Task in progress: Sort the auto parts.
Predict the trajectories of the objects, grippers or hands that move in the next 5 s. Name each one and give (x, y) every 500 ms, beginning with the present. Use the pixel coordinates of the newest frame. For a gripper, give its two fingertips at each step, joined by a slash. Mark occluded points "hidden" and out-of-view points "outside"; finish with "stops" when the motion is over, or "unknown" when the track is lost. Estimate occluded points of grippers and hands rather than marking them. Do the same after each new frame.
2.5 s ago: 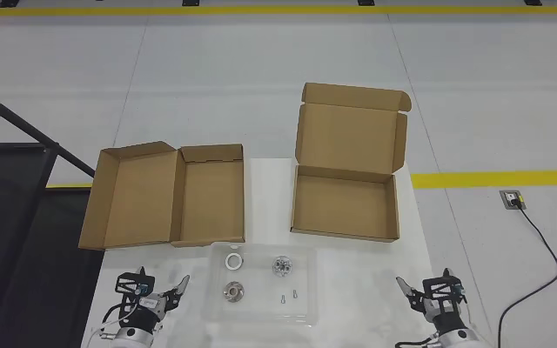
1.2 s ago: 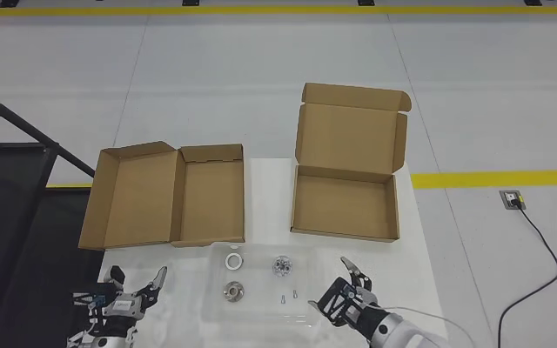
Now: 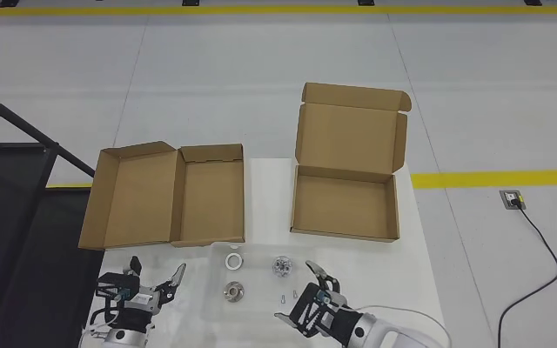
round silver perforated hub: (282, 266) (282, 266) (282, 266) (282, 266) (280, 260) (279, 254) (278, 250) hidden (320, 200) stops
robot's left gripper: (131, 259)/(189, 267) (110, 268)/(167, 265) stops
robot's right gripper: (276, 317)/(313, 259) (242, 342)/(270, 274) (259, 317)/(286, 264) (263, 302)/(297, 260) (264, 289)/(299, 255) (267, 277)/(279, 264) (276, 225)/(291, 213) (310, 196)/(325, 189) (314, 203)/(331, 197) (297, 209)/(339, 191) (282, 285)/(321, 239)

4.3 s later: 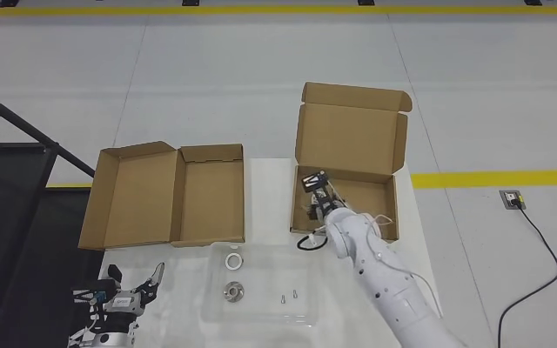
robot's right gripper: (304, 208)/(341, 194) (291, 239)/(334, 207) (273, 316)/(308, 268) (284, 300)/(304, 280) (287, 296)/(306, 281) (289, 297)/(306, 285) (297, 289)/(297, 289) (292, 235)/(292, 234) (328, 194)/(328, 194) (344, 211)/(344, 211) (334, 211)/(352, 207)

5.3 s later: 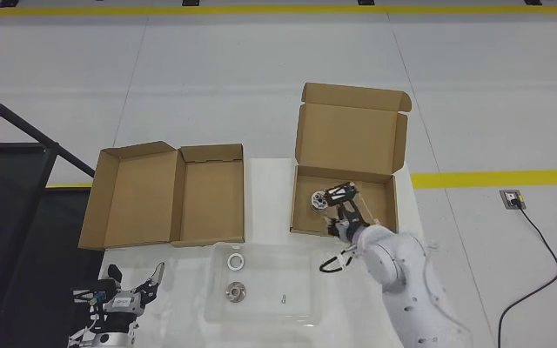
small silver bolt: (284, 299) hidden hidden hidden hidden hidden hidden hidden hidden (302, 177) (306, 180)
robot's right gripper: (324, 219)/(343, 212) (281, 292)/(301, 270) (271, 304)/(307, 261) (253, 303)/(302, 285) (254, 305)/(303, 291) (270, 296)/(297, 292) (276, 298)/(295, 296) (283, 295)/(285, 295) (308, 246)/(308, 246) (340, 203)/(341, 203) (341, 203)/(342, 204)

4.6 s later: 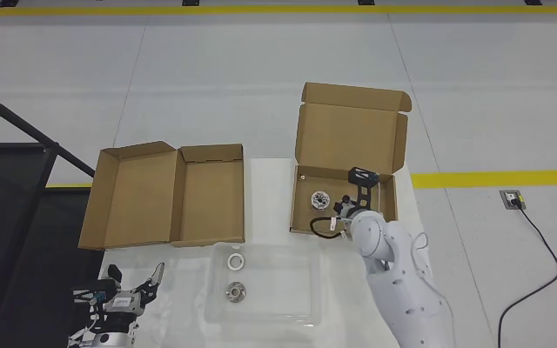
small silver bolt: (302, 177) (307, 180) (313, 183) (313, 184) (310, 184) (307, 184) (304, 187) (303, 191) (306, 196) stops
robot's left gripper: (110, 268)/(167, 265) (110, 268)/(167, 265) (110, 268)/(167, 265) (111, 266)/(169, 265) (177, 238)/(223, 280) (209, 240)/(240, 291) (222, 240)/(234, 299) (225, 241)/(234, 300) (235, 246)/(239, 305) (242, 257)/(238, 313) (238, 259)/(235, 315)
robot's right gripper: (342, 202)/(343, 202) (339, 206)/(339, 206) (297, 245)/(325, 237) (292, 252)/(330, 239) (274, 293)/(309, 247) (272, 311)/(305, 254) (272, 311)/(305, 254) (272, 311)/(305, 254) (272, 311)/(305, 254) (317, 276)/(364, 237) (319, 276)/(366, 237)

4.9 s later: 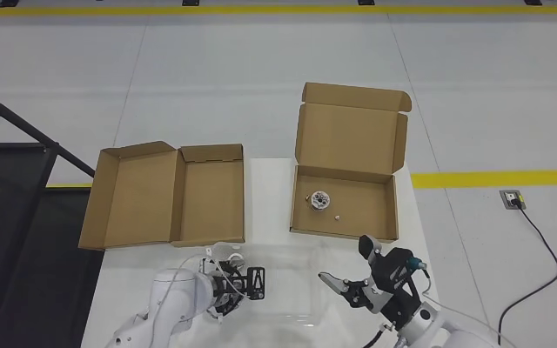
robot's left gripper: (240, 257)/(237, 313) (238, 262)/(233, 315) (242, 273)/(239, 301) (241, 273)/(239, 302) (240, 263)/(235, 319) (241, 271)/(235, 319) (241, 280)/(237, 312) (240, 282)/(237, 310) (241, 282)/(238, 308) (242, 284)/(240, 306) (244, 288)/(243, 297)

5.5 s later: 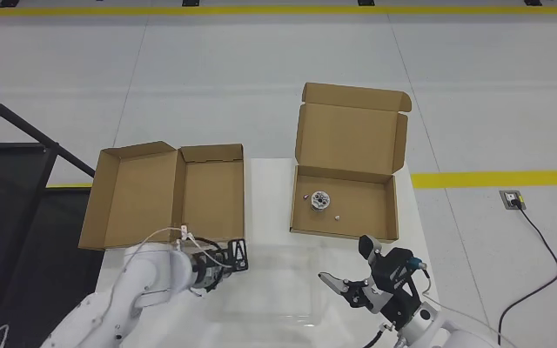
round steel flange: (221, 271) (185, 236) (188, 223) (194, 215) (204, 210) (213, 204) (203, 199) (209, 204) stops
robot's left gripper: (228, 264)/(229, 274) (196, 228)/(200, 237) (194, 226)/(198, 235) (201, 209)/(205, 217) (215, 205)/(218, 212) (216, 199)/(220, 205) (205, 192)/(209, 198) (211, 198)/(215, 204) (201, 183)/(219, 211) (217, 164)/(226, 208) (236, 187)/(237, 244)

